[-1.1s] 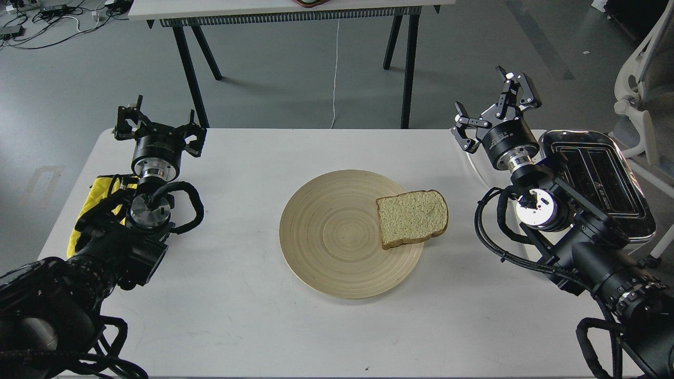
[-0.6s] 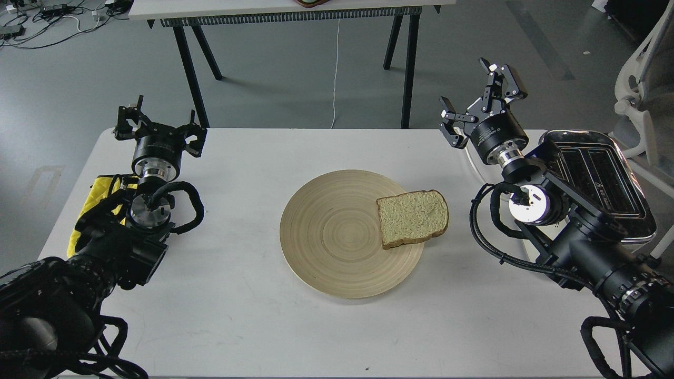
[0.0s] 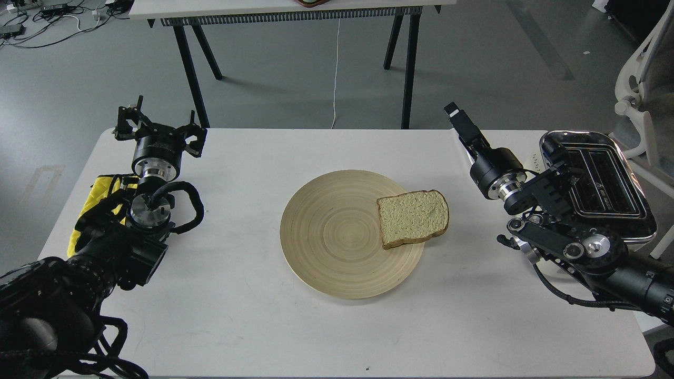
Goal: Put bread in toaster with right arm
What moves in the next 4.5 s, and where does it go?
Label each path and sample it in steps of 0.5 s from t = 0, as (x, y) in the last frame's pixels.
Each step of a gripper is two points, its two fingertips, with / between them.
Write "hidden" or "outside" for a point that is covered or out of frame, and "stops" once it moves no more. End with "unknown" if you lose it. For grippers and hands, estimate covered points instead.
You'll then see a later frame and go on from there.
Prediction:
slice of bread: (412, 218) (411, 216) (409, 214) (425, 193) (524, 115) (627, 129) (618, 159) (613, 167) (583, 174) (577, 178)
robot's right gripper: (448, 113)/(463, 136) (441, 186)/(462, 205) (430, 205)/(434, 209) (442, 177)/(442, 177) (605, 70)/(605, 70) outside (658, 135)/(658, 135) (660, 145)/(661, 146) (608, 131)/(634, 153) (542, 64)/(544, 100)

